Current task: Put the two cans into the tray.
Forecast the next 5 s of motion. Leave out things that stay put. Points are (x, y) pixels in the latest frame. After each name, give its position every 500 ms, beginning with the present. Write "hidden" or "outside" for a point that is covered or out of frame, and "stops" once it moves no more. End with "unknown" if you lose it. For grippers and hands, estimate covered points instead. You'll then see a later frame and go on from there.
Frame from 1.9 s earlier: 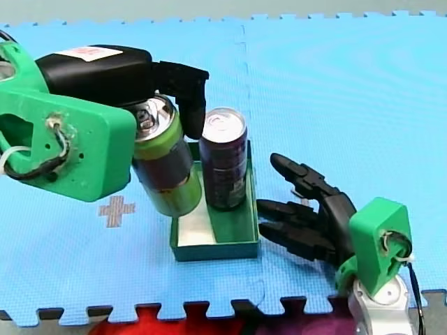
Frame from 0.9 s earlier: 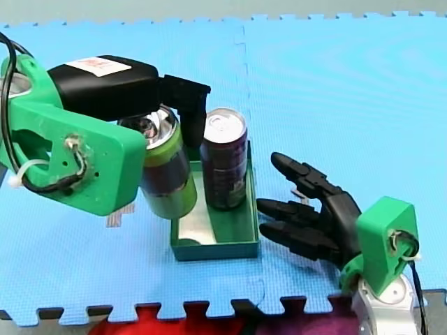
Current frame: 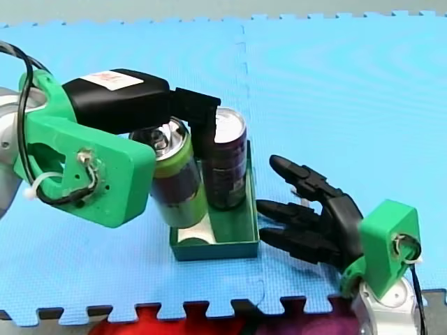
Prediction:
green drink can: (175, 172) (188, 174) (194, 173) (190, 180) (185, 189) (183, 196) (187, 186) (191, 182) (190, 184) (188, 197) (187, 201)
robot's left hand: (174, 173) (188, 173) (195, 173) (189, 180) (182, 192) (182, 201) (185, 185) (190, 183) (188, 184) (187, 203) (187, 207)

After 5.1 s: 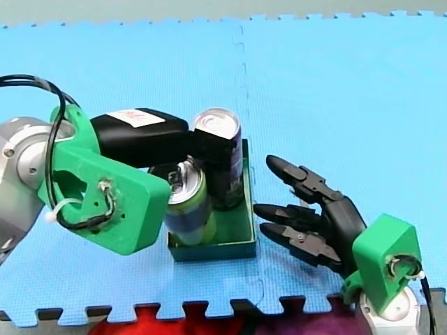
green drink can: (187, 201) (190, 203) (189, 204) (187, 204) (187, 210) (191, 207) (196, 196) stops
robot's left hand: (187, 208) (193, 210) (187, 211) (184, 210) (180, 218) (192, 206) (211, 176) (208, 171) (202, 169) (192, 165) (174, 152)
robot's right hand: (252, 222) (254, 221) (253, 220) (252, 220) (261, 211) (258, 213) (254, 215) (255, 218) (272, 204) (299, 196) (311, 193)

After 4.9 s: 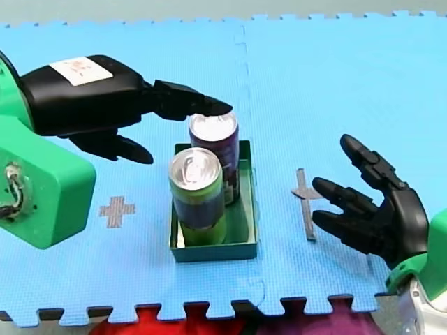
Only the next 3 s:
robot's left hand: (177, 153) (124, 137) (104, 138) (89, 143) (100, 175) (118, 202) (122, 199)
robot's right hand: (310, 193) (316, 193) (311, 186) (305, 174) (298, 167) (290, 165) (288, 167)

